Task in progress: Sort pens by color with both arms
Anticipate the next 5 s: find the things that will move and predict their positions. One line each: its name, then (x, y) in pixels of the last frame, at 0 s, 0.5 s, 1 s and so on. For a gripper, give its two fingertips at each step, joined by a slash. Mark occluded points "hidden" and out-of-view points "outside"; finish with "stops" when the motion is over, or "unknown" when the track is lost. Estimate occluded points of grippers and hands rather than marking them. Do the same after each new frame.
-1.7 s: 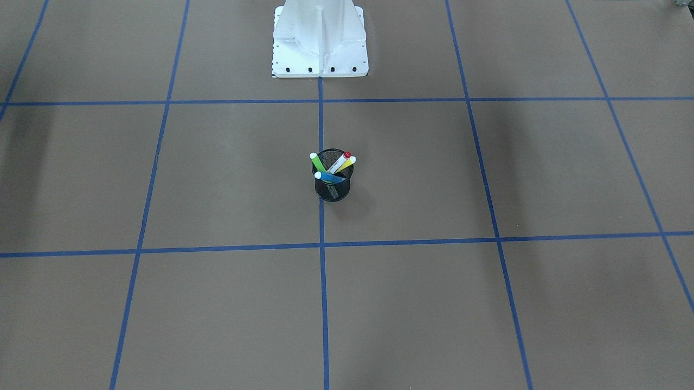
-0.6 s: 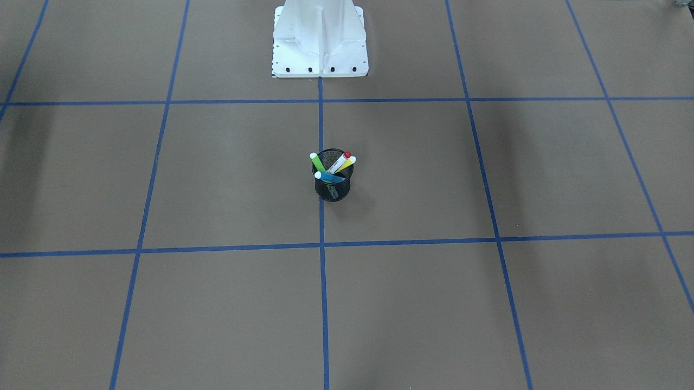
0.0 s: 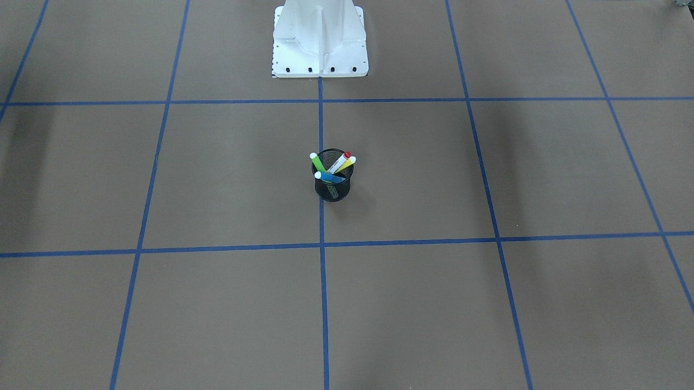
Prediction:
robot's right gripper: outside outside outside outside outside (50, 190)/outside (189, 184)/(141, 183) (260, 177)/(216, 180) (299, 178)/(257, 182) (317, 177)/(277, 184) (325, 174)/(288, 182)

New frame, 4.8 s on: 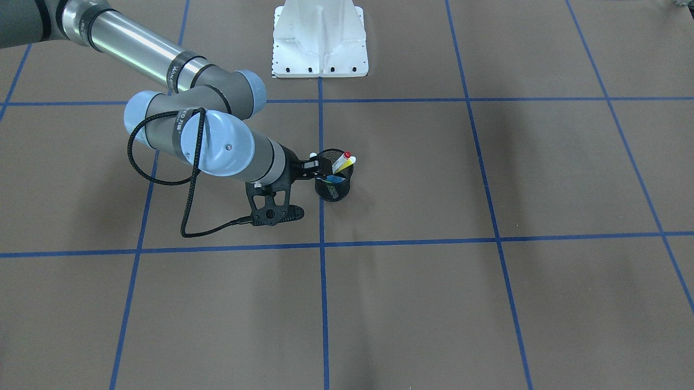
blue pen: (332, 179) (332, 179) (332, 179) (332, 179) (332, 179) (332, 179) (331, 177) (329, 174) (328, 169) (316, 189) (294, 235)
robot's right gripper: (323, 175)/(285, 182) (328, 174)/(294, 181) (330, 172)/(302, 178) (328, 172)/(310, 176) (328, 177)/(312, 181) (329, 176)/(312, 180) (328, 175)/(313, 179) (328, 172)/(320, 174) (324, 160)/(315, 163) (302, 178)/(292, 182) (264, 259)/(253, 260)

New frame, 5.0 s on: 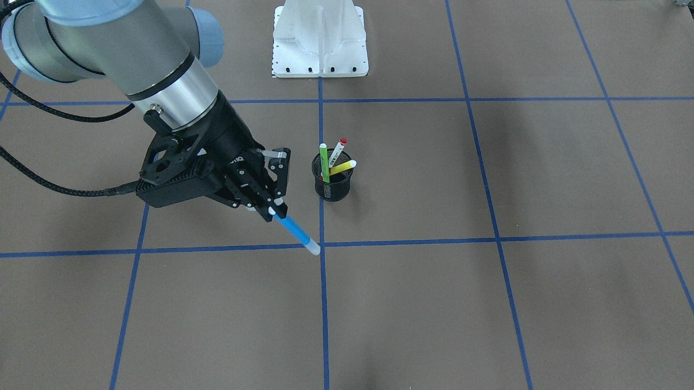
blue pen: (295, 232) (286, 275) (277, 319) (278, 328) (283, 325) (288, 322) (293, 315) (298, 306) stops
robot's left gripper: outside outside outside outside outside outside outside outside outside outside/(685, 176) (596, 158)/(549, 152)
robot's right gripper: (265, 253)/(254, 254) (263, 301)/(251, 301) (279, 298)/(268, 297) (282, 306)/(271, 305) (290, 300)/(280, 300) (295, 295)/(285, 295) (290, 296)/(280, 296) (293, 294)/(269, 295) (321, 281)/(272, 287) (295, 304)/(240, 315) (214, 307)/(157, 311)

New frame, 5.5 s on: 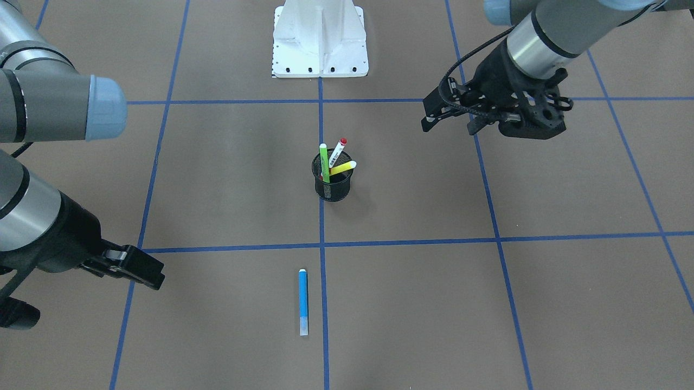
robot's left gripper: (469, 132)/(427, 127) (409, 126)/(370, 123) (378, 128)/(341, 127) (368, 133)/(333, 131) (365, 143)/(334, 143) (357, 151)/(331, 151) (352, 153)/(329, 152) (349, 152)/(331, 152) (347, 149)/(332, 149) (342, 149)/(337, 149) (339, 140)/(339, 140)
robot's right gripper: (161, 284)/(109, 274) (140, 280)/(91, 266) (134, 271)/(87, 258) (135, 271)/(88, 258) stops

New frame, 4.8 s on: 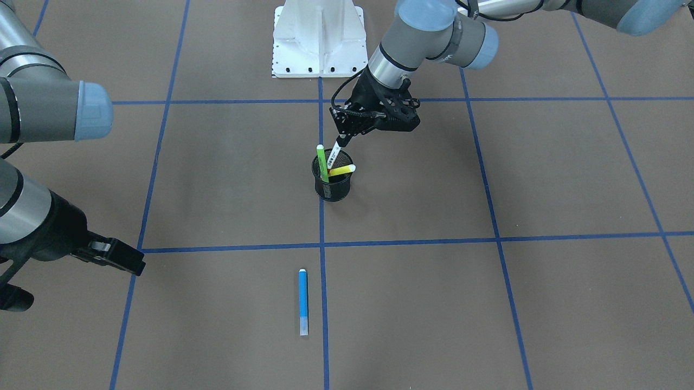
red and white marker: (331, 161) (331, 162) (331, 163) (331, 163) (331, 163) (331, 163) (331, 163) (331, 158) (331, 148) (341, 140) (352, 137)
robot's left gripper: (340, 145)/(338, 145) (344, 139)/(337, 139) (358, 142)/(327, 142) (350, 147)/(333, 148) (348, 147)/(334, 148) (347, 146)/(333, 147) (344, 145)/(330, 146) (340, 145)/(333, 146) (337, 135)/(330, 135) (351, 111)/(344, 111) (374, 119)/(366, 119)

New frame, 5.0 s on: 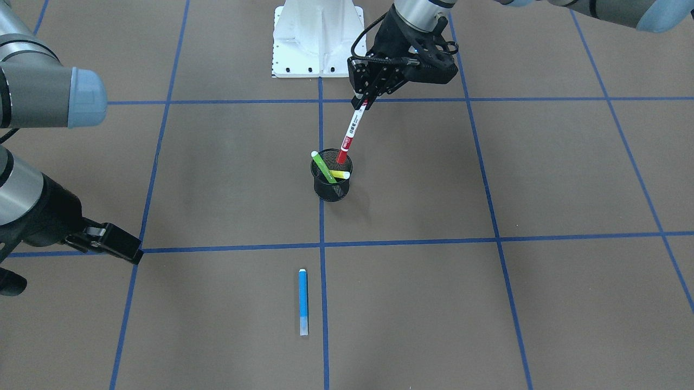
red and white marker: (352, 132) (343, 197) (334, 261) (330, 292) (325, 300) (318, 299) (311, 299) stops
robot's left gripper: (372, 116)/(365, 116) (370, 177)/(363, 176) (345, 234)/(337, 234) (328, 266)/(320, 267) (334, 274)/(327, 275) (331, 275)/(323, 276) (338, 275)/(312, 278) (352, 281)/(308, 285) (423, 280)/(380, 283) (483, 276)/(441, 279) (491, 275)/(450, 279)
robot's right gripper: (141, 258)/(93, 249) (145, 257)/(97, 248) (147, 257)/(99, 248) (147, 257)/(99, 248) (147, 258)/(99, 249) (148, 258)/(100, 249) (149, 258)/(101, 249) (152, 256)/(104, 248) (188, 225)/(140, 222) (249, 172)/(205, 179) (295, 142)/(254, 154)

